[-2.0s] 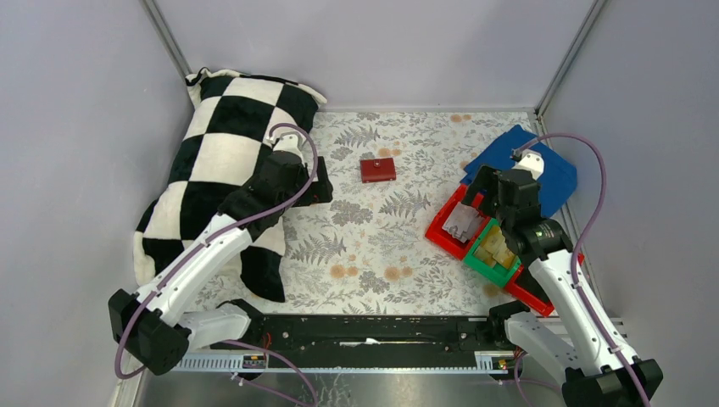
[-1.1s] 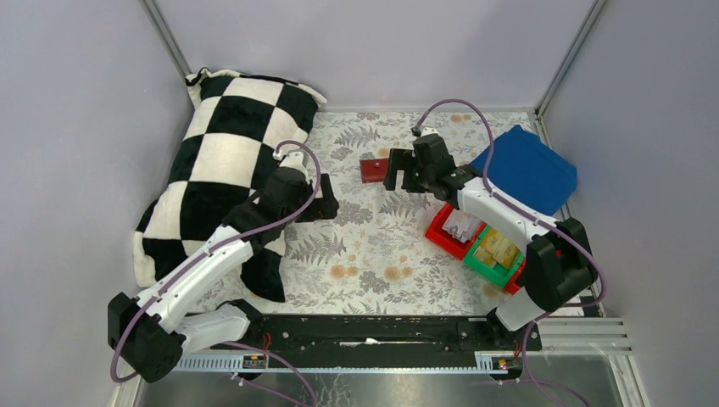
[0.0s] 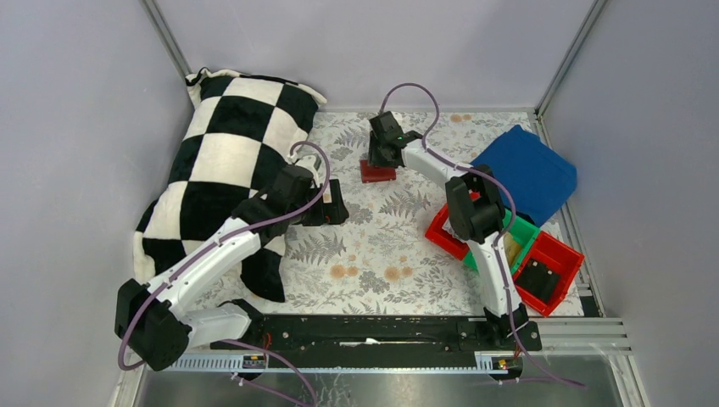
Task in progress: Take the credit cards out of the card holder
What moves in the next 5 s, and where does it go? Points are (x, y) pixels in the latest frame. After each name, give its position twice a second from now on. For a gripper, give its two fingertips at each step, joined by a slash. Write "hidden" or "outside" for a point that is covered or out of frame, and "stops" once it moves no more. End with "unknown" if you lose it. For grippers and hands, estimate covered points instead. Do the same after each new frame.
red card holder: (377, 170) (376, 178) (376, 194) (377, 198) (377, 199) (377, 198) (376, 196) (373, 194) (375, 200) (377, 206) (378, 210)
robot's left gripper: (317, 215)/(348, 214) (311, 219)/(341, 217) (313, 218)/(343, 215) (337, 205)/(366, 209) (354, 191)/(370, 201) (369, 186)/(380, 195) (374, 189)/(375, 189) (366, 185)/(366, 185) (365, 144)/(371, 143) (364, 179)/(370, 179) (357, 201)/(365, 200)
robot's right gripper: (370, 159)/(383, 159) (372, 153)/(372, 153) (376, 187)/(376, 187) (398, 211)/(406, 210) (410, 207)/(433, 209) (438, 202)/(465, 207) (441, 202)/(468, 208) (425, 211)/(449, 217) (386, 199)/(407, 205) (377, 198)/(396, 206) (378, 198)/(390, 207)

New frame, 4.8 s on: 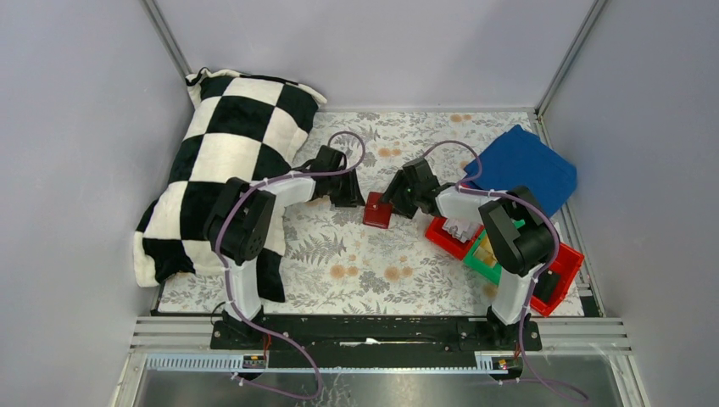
red card holder: (379, 210) (375, 210) (373, 210) (372, 210) (372, 210) (369, 213) (366, 217) (362, 221) (358, 225) stops
robot's left gripper: (357, 204)/(364, 203) (358, 204)/(369, 202) (357, 198)/(371, 199) (364, 204)/(377, 207) (367, 203)/(367, 203) (359, 197)/(359, 197) (374, 207)/(374, 207) (329, 218)/(329, 218) (316, 233)/(316, 233) (315, 231)/(316, 231) (322, 201)/(332, 198)
robot's right gripper: (378, 199)/(392, 208) (376, 202)/(388, 210) (380, 209)/(382, 210) (380, 210)/(380, 210) (380, 210)/(380, 210) (384, 210)/(384, 210) (393, 209)/(405, 213) (389, 215)/(395, 216) (373, 216)/(379, 217) (349, 225)/(354, 225) (343, 228)/(345, 229)

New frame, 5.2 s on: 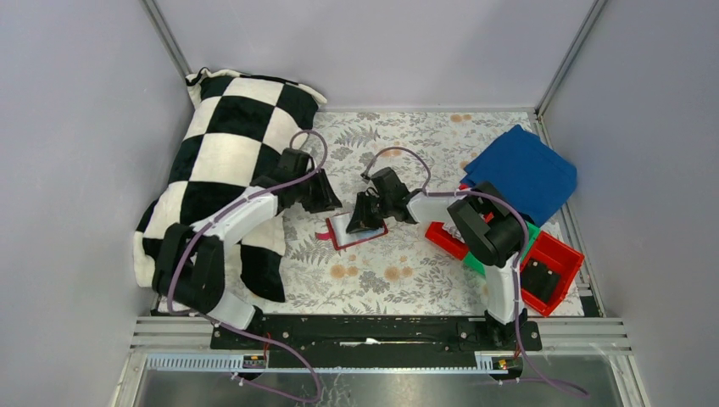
robot's left gripper: (335, 207)/(341, 205) (337, 224)/(342, 221) (336, 225)/(341, 223) (338, 223)/(343, 221) (339, 223)/(344, 222) (339, 223)/(344, 221) (339, 223)/(344, 221) (341, 223)/(346, 222) (342, 224)/(348, 223) (346, 225)/(352, 224) (347, 228)/(353, 227)
robot's right gripper: (345, 229)/(348, 230) (354, 212)/(360, 213) (362, 212)/(373, 214) (361, 221)/(370, 222) (363, 220)/(377, 222) (364, 222)/(374, 224) stops

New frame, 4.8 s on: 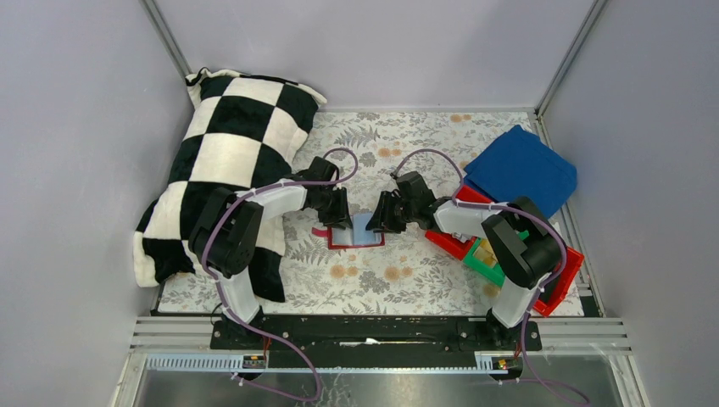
red card holder: (356, 230) (356, 231) (356, 232) (356, 232) (356, 232) (356, 232) (356, 232) (360, 232) (370, 236) (375, 241) (375, 242)
robot's left gripper: (346, 228)/(352, 227) (349, 228)/(355, 227) (342, 222)/(350, 221) (329, 217)/(337, 215) (325, 217)/(332, 215) (344, 223)/(350, 221) (330, 222)/(336, 220) (326, 228)/(333, 225) (350, 226)/(356, 224) (349, 227)/(356, 226) (340, 229)/(348, 227)
robot's right gripper: (365, 227)/(373, 228) (359, 224)/(366, 226) (352, 224)/(358, 226) (343, 224)/(348, 226) (347, 226)/(353, 227) (368, 215)/(374, 217) (366, 219)/(376, 223) (367, 220)/(377, 224) (377, 230)/(389, 234) (371, 230)/(383, 234) (351, 221)/(361, 225)

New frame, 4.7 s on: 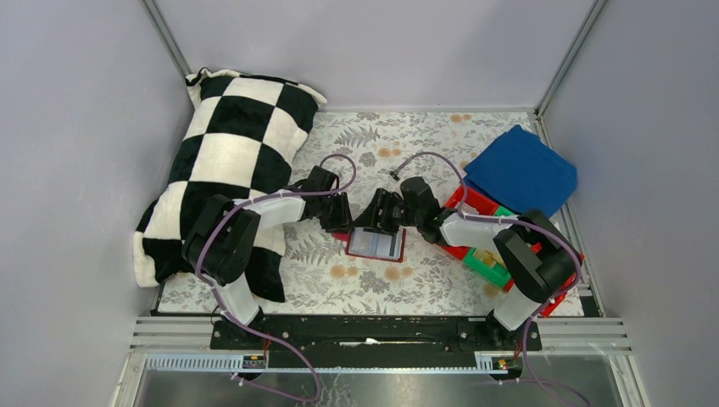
robot's left gripper: (348, 232)/(355, 230) (339, 214)/(348, 213) (350, 236)/(358, 235) (350, 237)/(357, 235) (350, 237)/(358, 235) (349, 236)/(357, 234) (348, 236)/(356, 234) (351, 236)/(358, 234) (350, 236)/(358, 235) (339, 227)/(347, 225) (352, 239)/(360, 238)
robot's right gripper: (353, 223)/(364, 227) (368, 218)/(379, 221) (384, 231)/(397, 236) (386, 236)/(398, 240) (378, 231)/(388, 236) (390, 235)/(403, 240) (386, 237)/(398, 241) (379, 236)/(389, 241) (359, 233)/(368, 236) (366, 229)/(377, 231) (399, 234)/(407, 236)

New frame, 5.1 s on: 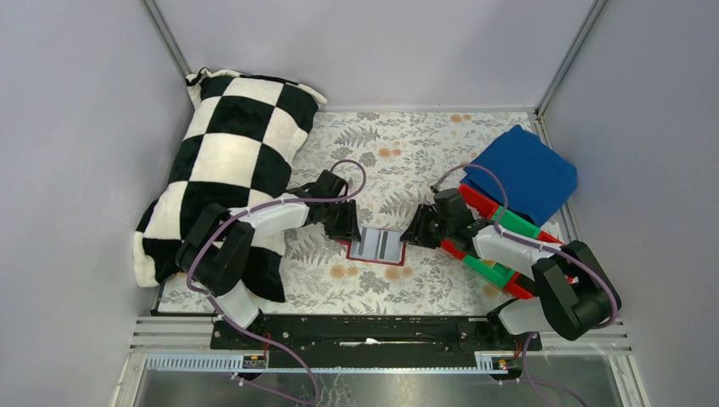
robot's left gripper: (353, 241)/(361, 240) (358, 242)/(366, 242) (358, 243)/(367, 242) (358, 242)/(366, 241) (360, 242)/(370, 241) (369, 242)/(379, 240) (377, 239)/(383, 238) (373, 243)/(379, 242) (367, 237)/(376, 236) (346, 223)/(355, 221) (342, 228)/(351, 225)
robot's right gripper: (400, 238)/(408, 240) (400, 241)/(408, 244) (400, 242)/(408, 244) (399, 243)/(407, 246) (398, 243)/(406, 246) (398, 243)/(405, 246) (398, 238)/(404, 240) (393, 243)/(399, 245) (389, 241)/(395, 243) (362, 228)/(367, 229) (366, 232)/(373, 233)

